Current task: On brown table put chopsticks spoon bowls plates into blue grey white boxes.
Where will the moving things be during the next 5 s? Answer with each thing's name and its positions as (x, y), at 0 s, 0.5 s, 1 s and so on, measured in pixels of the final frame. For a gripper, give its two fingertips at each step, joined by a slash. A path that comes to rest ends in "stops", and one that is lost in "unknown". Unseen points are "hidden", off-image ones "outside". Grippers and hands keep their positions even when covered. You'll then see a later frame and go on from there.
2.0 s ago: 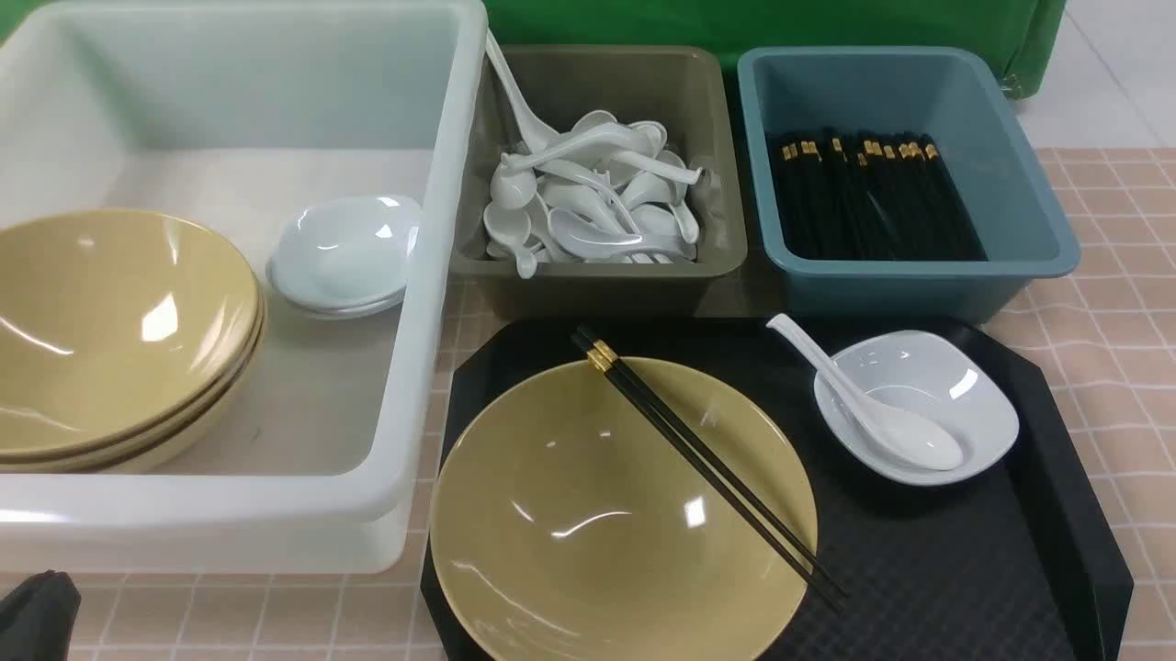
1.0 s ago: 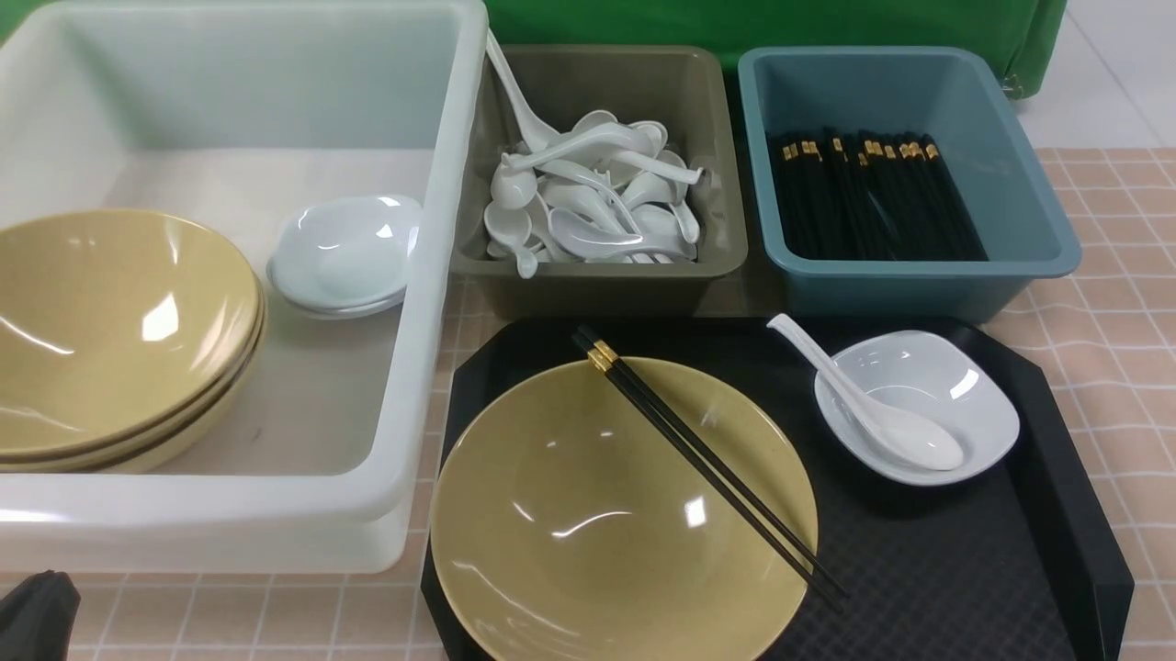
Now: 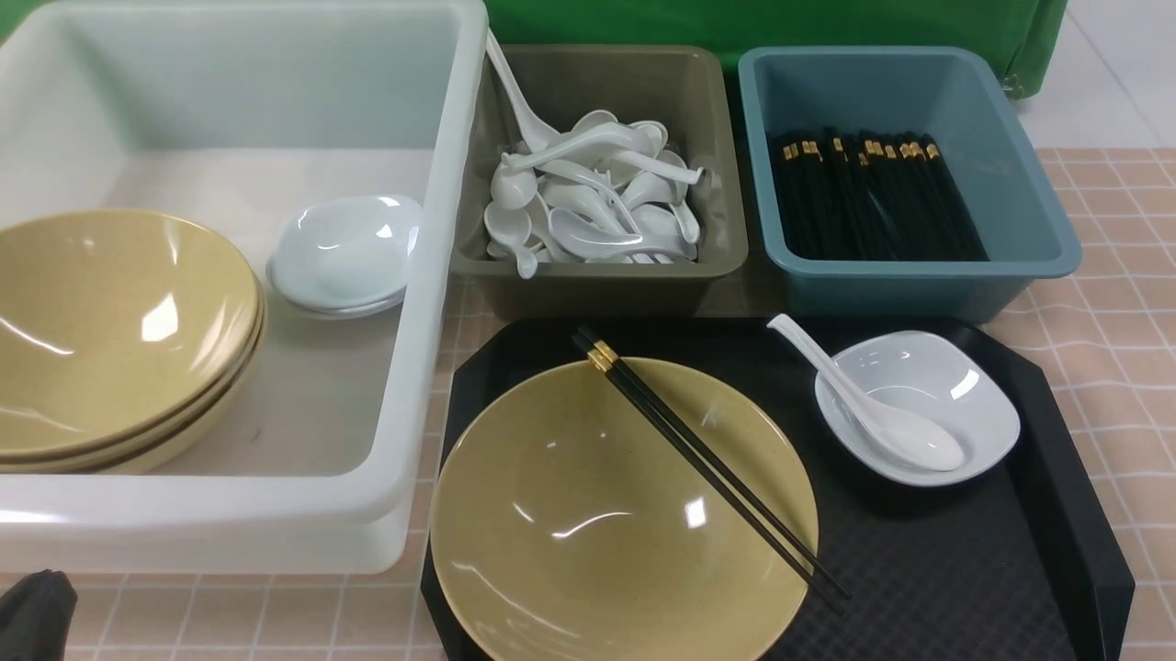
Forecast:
black chopsticks with gold bands: (711, 468) (711, 468) (711, 468) (711, 468) (711, 468) (711, 468) (711, 468) (702, 460) (681, 410) (703, 247) (846, 123)
robot's left gripper: (62, 594)/(63, 594) (104, 567)/(105, 566) (112, 536)/(112, 536) (48, 401)/(49, 401) (147, 489)/(148, 490) (391, 449)/(392, 450) (304, 482)/(305, 482) (322, 529)/(323, 530) (329, 516)/(329, 517) (407, 379)/(408, 379) (587, 179)/(588, 179)
robot's right gripper: outside outside outside outside outside (873, 445)/(880, 433) (654, 443)/(693, 383) (660, 476)/(698, 419) (658, 448)/(671, 430) (671, 270)/(686, 250) (810, 20)/(832, 10)

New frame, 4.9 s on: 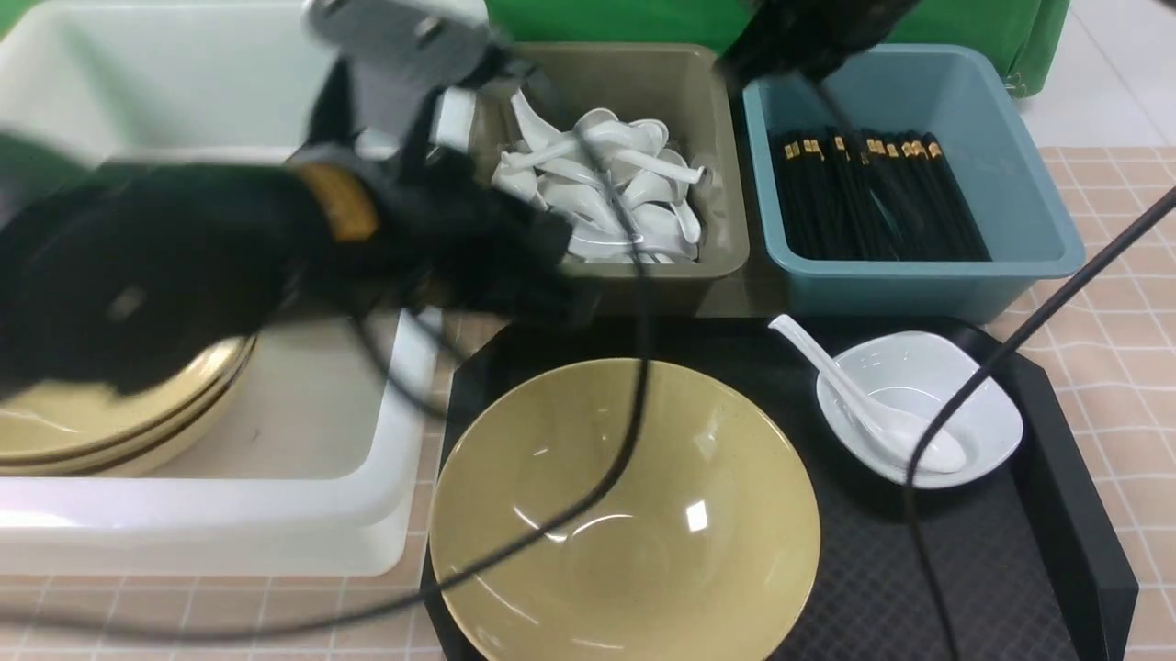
black chopsticks with gold bands: (838, 121) (876, 130) (881, 165) (878, 198) stops
white soup spoon: (871, 400) (871, 400) (871, 400) (871, 400) (874, 404) (876, 406) (834, 278) (745, 131) (658, 130) (634, 174) (634, 174)
robot's left gripper: (554, 238)/(555, 238) (633, 3)/(634, 4) (607, 56)/(608, 56) (511, 135)/(512, 136) (561, 176)/(562, 177) (562, 179)/(562, 179) (561, 188)/(562, 189) (381, 88)/(381, 88) (389, 100)/(390, 101) (429, 145)/(430, 146) (552, 253)/(576, 270)
robot's right gripper: (770, 75)/(791, 61) (860, 30)/(880, 28) (887, 101)/(953, 87) (826, 266)/(875, 225) (790, 374)/(831, 330) (783, 385)/(807, 360) (804, 289)/(817, 276) outside (605, 30)/(631, 25) (602, 70)/(656, 48) (764, 108)/(777, 96)

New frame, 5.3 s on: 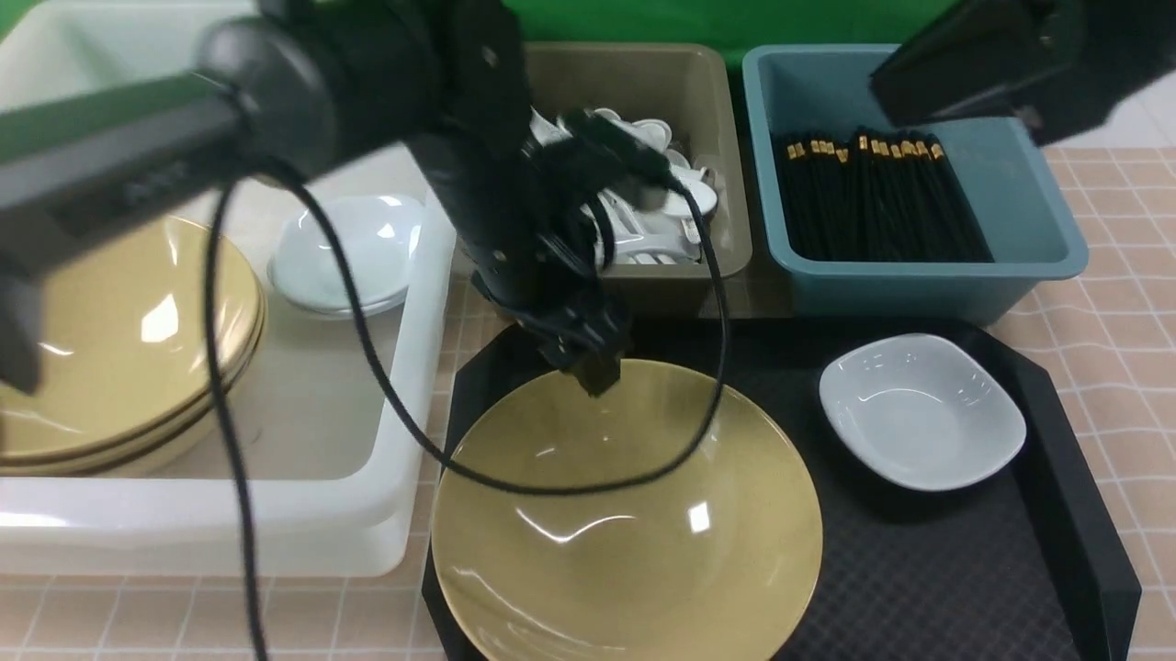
large tan bowl: (625, 514) (625, 514) (709, 494) (544, 297) (298, 292) (99, 293) (90, 311) stops
robot's left gripper: (563, 337)/(603, 375) (595, 381)/(627, 417) (621, 382)/(623, 384) (399, 217)/(400, 217) outside outside outside (39, 82)/(60, 79) (680, 304)/(680, 304) (824, 358)/(859, 374) (813, 374)/(881, 396)
robot's right gripper: (878, 106)/(892, 89) (891, 113)/(906, 95) (864, 135)/(880, 116) (674, 233)/(682, 206) (583, 224)/(586, 211) (601, 256)/(604, 243) (602, 249)/(605, 235) (774, 195)/(781, 182) outside outside outside

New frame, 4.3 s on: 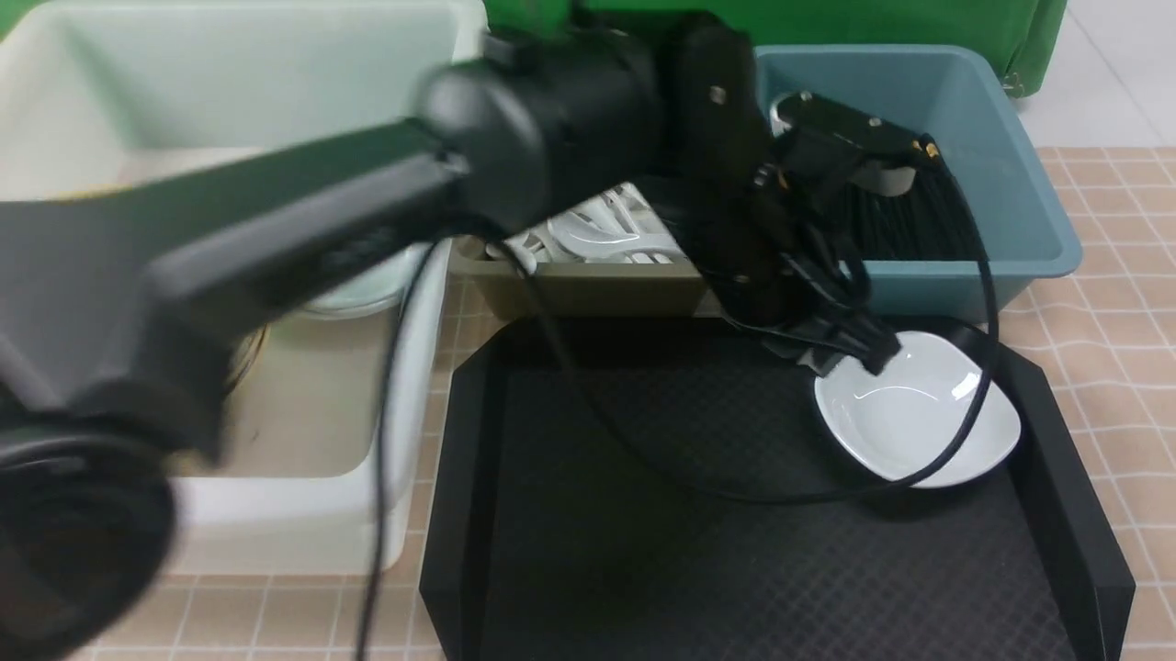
small white dish: (921, 411) (922, 412) (924, 413) (851, 291) (681, 249) (487, 227) (333, 212) (335, 223) (347, 242) stops
robot's left gripper: (821, 353)/(828, 358) (814, 362)/(883, 387) (838, 383)/(874, 393) (832, 292)/(833, 293) outside (211, 65)/(212, 65) (292, 162)/(293, 162) (278, 156)/(336, 169) (300, 11)/(337, 20) outside outside
robot's right gripper: outside outside outside outside (738, 200)/(744, 190) (448, 179)/(453, 168) (401, 176)/(406, 167) (426, 176)/(430, 166) (461, 165)/(465, 156) (655, 100)/(661, 90) (878, 186)/(887, 174)

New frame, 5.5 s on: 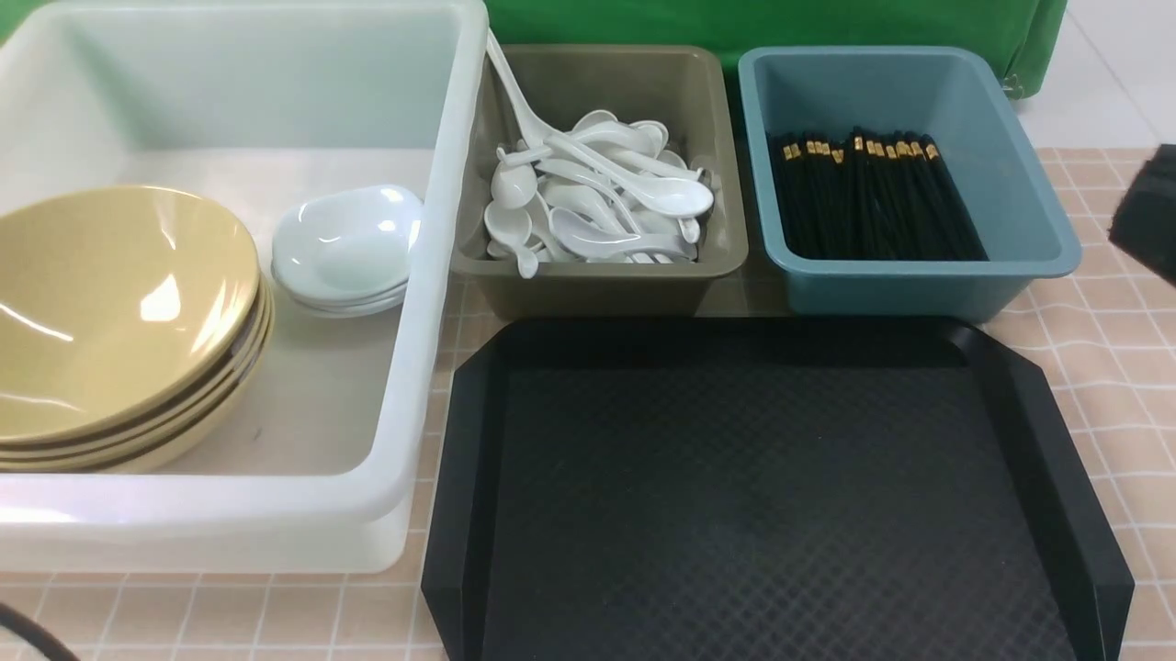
robot's left gripper: outside outside outside outside outside outside outside outside (44, 517)/(45, 517) (101, 595)/(101, 595) (88, 594)/(89, 594)
robot's right gripper: (1125, 197)/(1138, 176) (1100, 262)/(1115, 238) (1095, 274)/(1111, 248) outside outside outside stops

